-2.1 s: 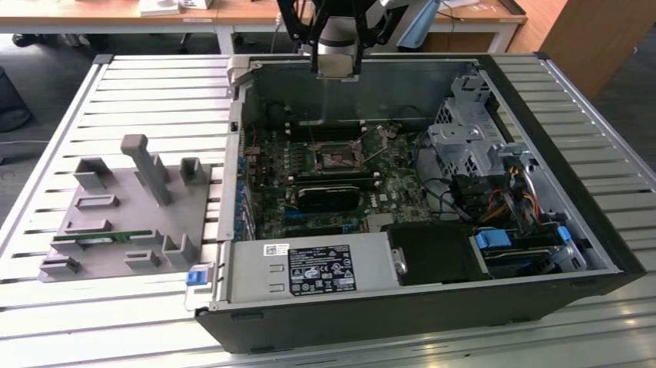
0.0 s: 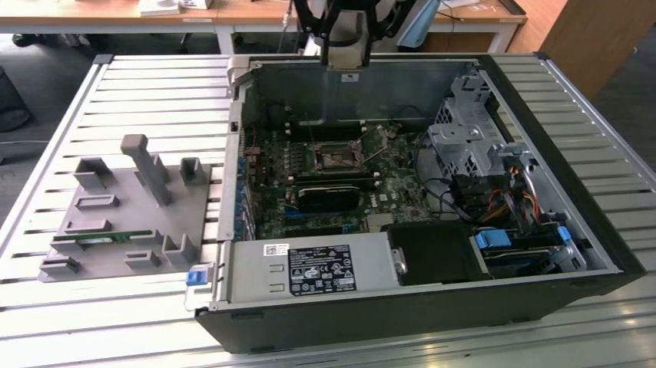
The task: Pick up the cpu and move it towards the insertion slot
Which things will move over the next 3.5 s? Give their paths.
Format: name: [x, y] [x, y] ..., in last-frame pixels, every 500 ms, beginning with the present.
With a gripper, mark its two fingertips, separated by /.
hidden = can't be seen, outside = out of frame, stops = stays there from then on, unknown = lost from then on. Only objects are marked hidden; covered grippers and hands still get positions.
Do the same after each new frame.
silver CPU chip: [344, 58] [347, 55] [349, 53] [350, 50] [352, 48] stops
black robot gripper: [325, 63]/[365, 64] [328, 61]/[367, 62] [330, 58]/[369, 59] [332, 55]/[370, 56] [333, 53]/[371, 54] stops

